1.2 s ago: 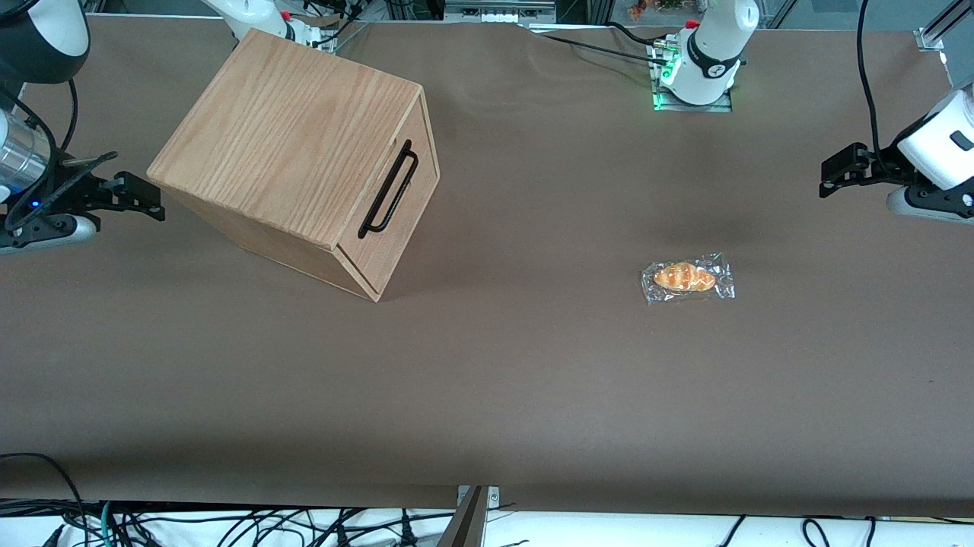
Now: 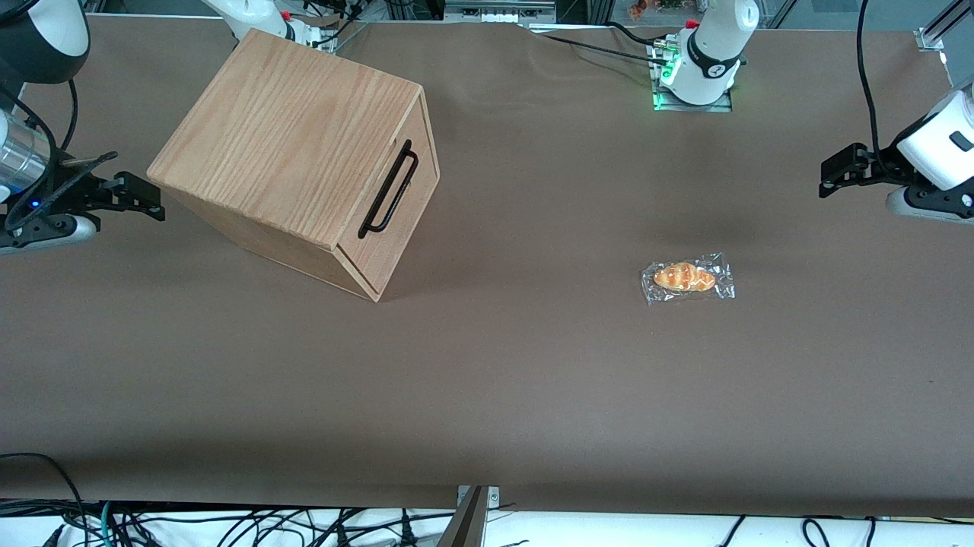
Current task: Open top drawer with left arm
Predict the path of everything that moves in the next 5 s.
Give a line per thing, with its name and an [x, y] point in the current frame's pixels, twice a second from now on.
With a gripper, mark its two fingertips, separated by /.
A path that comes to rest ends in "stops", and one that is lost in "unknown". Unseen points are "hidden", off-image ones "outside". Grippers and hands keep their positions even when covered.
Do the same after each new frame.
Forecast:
wooden top drawer with black handle: [320, 160] [320, 160] [320, 160] [320, 160] [320, 160] [320, 160] [320, 160] [320, 160] [320, 160] [326, 162] [361, 174]
gripper: [824, 191]/[889, 199] [825, 191]/[889, 199] [824, 196]/[887, 205] [792, 203]/[850, 214] [619, 194]/[664, 211] [480, 186]/[524, 200] [409, 180]/[453, 196] [391, 182]/[433, 197] [394, 189]/[435, 203] [398, 195]/[440, 210] [423, 224]/[465, 236]

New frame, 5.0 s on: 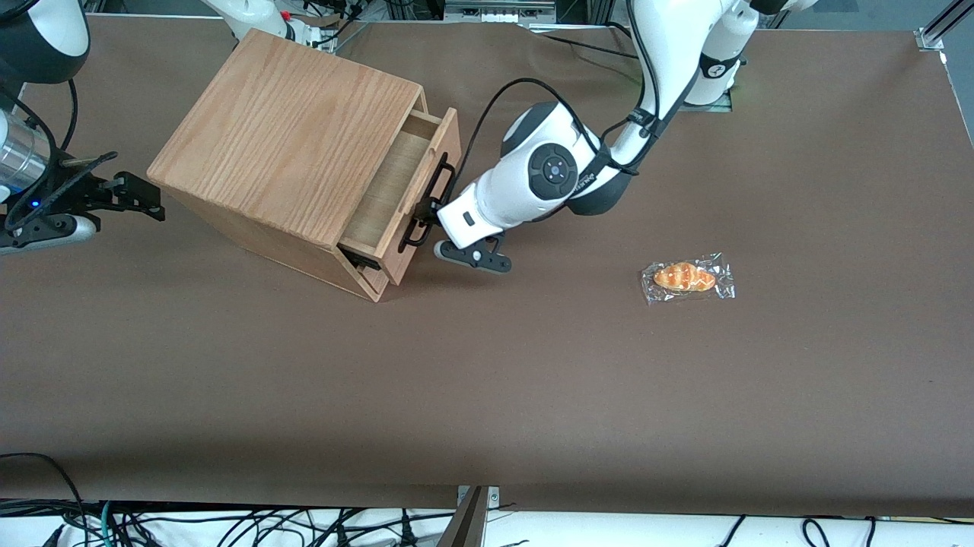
wooden top drawer with black handle: [359, 173] [385, 184] [398, 189] stops
gripper: [421, 223]/[464, 235] [445, 239]/[487, 250] [455, 248]/[497, 258] [470, 245]/[513, 254] [529, 262]/[573, 266] [678, 299]/[722, 298] [782, 289]/[829, 296] [836, 217]/[898, 231] [808, 182]/[871, 198] stops

